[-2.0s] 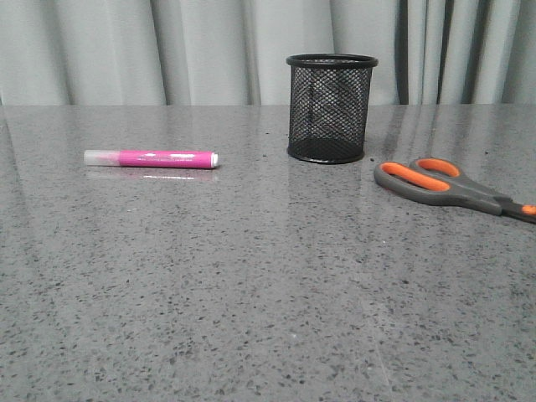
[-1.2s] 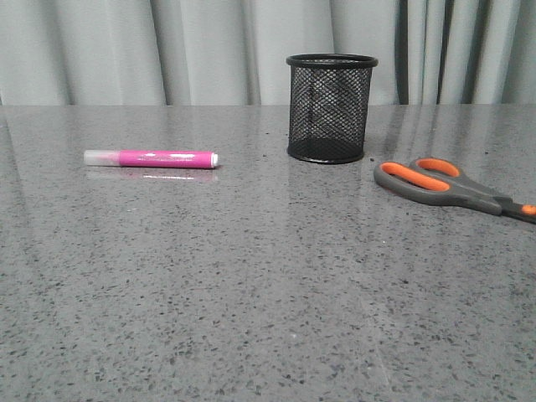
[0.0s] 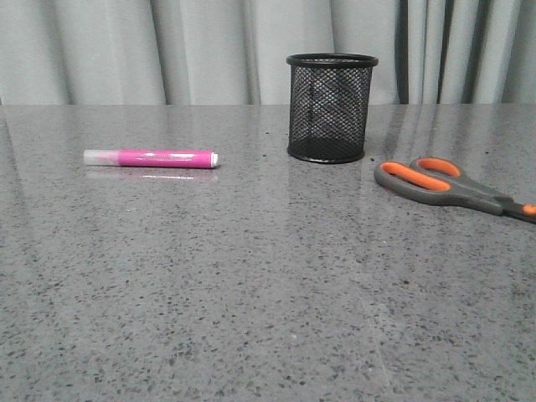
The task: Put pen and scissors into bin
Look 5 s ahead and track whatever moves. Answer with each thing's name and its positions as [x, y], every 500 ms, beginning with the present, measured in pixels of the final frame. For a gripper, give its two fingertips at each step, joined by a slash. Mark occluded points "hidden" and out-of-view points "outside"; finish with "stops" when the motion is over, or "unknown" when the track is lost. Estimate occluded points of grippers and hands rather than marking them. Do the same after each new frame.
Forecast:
pink pen: [151, 159] [151, 159] [151, 159] [151, 159] [151, 159] [151, 159] [150, 157] [157, 104] hidden [343, 15] [355, 44]
robot's left gripper: outside outside outside outside [128, 82]/[134, 97] [176, 138]/[171, 151] [173, 159]/[167, 172] [167, 139]/[166, 142] outside [392, 6]/[400, 6] [385, 22]/[397, 23]

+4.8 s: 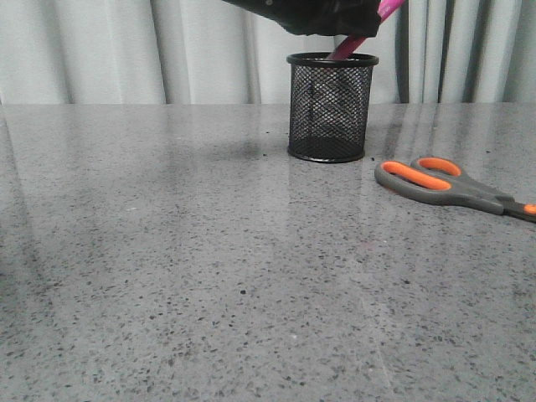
pink pen: [358, 37] [350, 55] [342, 74] [334, 92] stops
grey and orange scissors: [469, 191] [469, 191] [469, 191] [469, 191] [469, 191] [469, 191] [469, 190] [479, 148] [457, 45] [399, 2] [338, 4]
robot's left gripper: [384, 22]/[392, 22] [367, 12]/[396, 12] outside outside outside stops
robot's right gripper: outside outside outside [524, 106]/outside [478, 190]/[511, 177] [475, 208]/[506, 192] [472, 209]/[492, 200] [486, 163]/[499, 158] outside outside outside

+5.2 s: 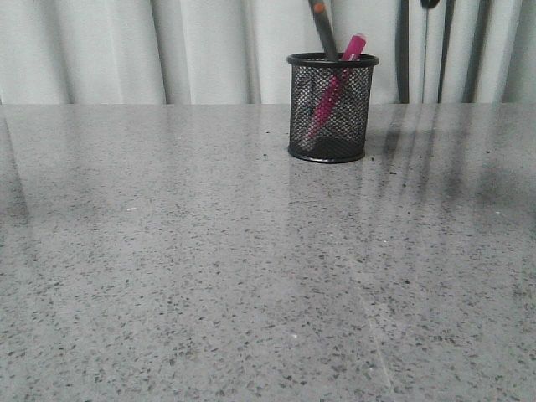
grey and orange scissors: [317, 5] [316, 27] [315, 36] [316, 50] [317, 59] stops
robot's right gripper: outside [297, 27]/[315, 26] [293, 24]/[313, 23] [287, 16]/[317, 15] outside outside stops

